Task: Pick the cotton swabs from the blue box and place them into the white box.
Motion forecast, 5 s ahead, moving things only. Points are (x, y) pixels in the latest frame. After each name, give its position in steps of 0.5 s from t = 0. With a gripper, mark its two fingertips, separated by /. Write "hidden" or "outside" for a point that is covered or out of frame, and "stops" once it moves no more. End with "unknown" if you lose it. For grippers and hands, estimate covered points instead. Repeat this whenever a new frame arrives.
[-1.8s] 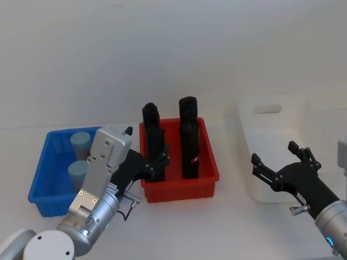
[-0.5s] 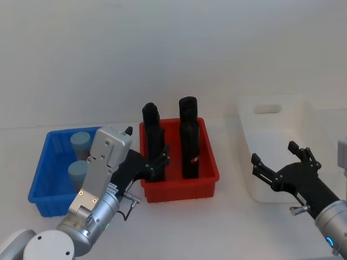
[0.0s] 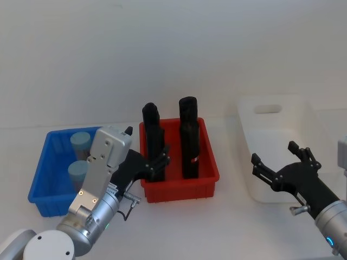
cotton swab jar with blue lid: (81, 177) (81, 177) hidden hidden hidden (81, 177) (81, 177) (81, 177) (81, 177) (80, 172) (91, 157)
robot's left gripper: (130, 132)/(165, 148) (130, 131)/(165, 148) (118, 129)/(153, 143) (98, 134)/(132, 143) (79, 141)/(113, 147) (65, 152)/(98, 156) (57, 162)/(90, 165) (58, 166)/(90, 168) (64, 168)/(91, 169) (67, 165)/(87, 167) (76, 144)/(97, 148)

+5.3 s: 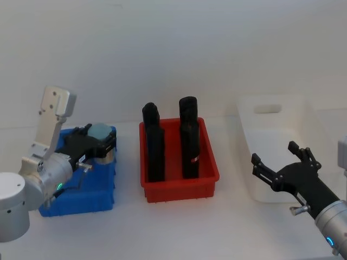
cotton swab jar with blue lid: (102, 144) (121, 137) (144, 135) (153, 134) (156, 134) stops
robot's left gripper: (89, 130)/(110, 136) (110, 121)/(131, 130) (133, 116)/(153, 126) (143, 115)/(163, 126) (147, 114)/(166, 126) stops
robot's right gripper: (254, 157)/(289, 144) (254, 157)/(289, 144) (254, 157)/(289, 144) (254, 157)/(289, 144) (242, 162)/(276, 146) (208, 171)/(239, 149) (170, 176)/(198, 150) (156, 171)/(184, 145) (149, 164)/(177, 139) (146, 158)/(175, 134) (147, 151)/(166, 136)

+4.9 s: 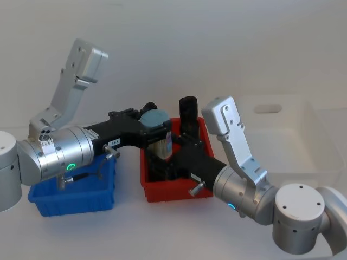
cotton swab jar with blue lid: (157, 134) (155, 133) (164, 132) (175, 131) (212, 128) (264, 125) (298, 130) (298, 138) (275, 156) (264, 163) (262, 162)
robot's right gripper: (146, 152)/(167, 136) (146, 150)/(164, 135) (146, 149)/(165, 135) (160, 147)/(179, 134) (201, 142)/(221, 130) (254, 137)/(275, 128) (287, 141)/(309, 135) (287, 145)/(311, 139) (277, 146)/(311, 137) stops

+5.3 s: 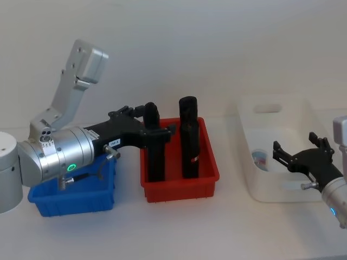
robot's left gripper: (143, 112)/(172, 129) (138, 117)/(169, 135) (133, 123)/(166, 140) (130, 130)/(165, 147) stops
robot's right gripper: (275, 145)/(309, 135) (264, 151)/(298, 140) (254, 157)/(289, 144) (254, 157)/(289, 144) (254, 157)/(289, 144) (254, 157)/(289, 144) (250, 157)/(284, 143) (232, 152)/(264, 135) (215, 149)/(244, 132) (205, 146)/(233, 129) (194, 143)/(219, 126)

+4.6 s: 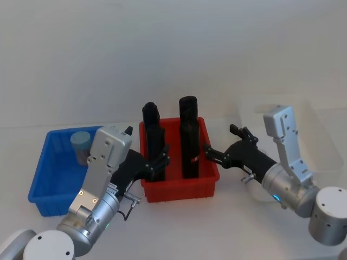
black roll with red label: (190, 150) (190, 150) (190, 150) (190, 150) (188, 144) (188, 132) (202, 111) (232, 96) (273, 100) (287, 115) (294, 149)
robot's right gripper: (203, 145)/(230, 128) (192, 142)/(217, 125) (182, 141)/(205, 124) (175, 139)/(195, 124) (174, 133)/(185, 125) (176, 116)/(188, 108) (190, 93)/(204, 85) (223, 78)/(240, 71) (265, 80)/(282, 75) (279, 95)/(297, 90) (277, 106)/(304, 99)

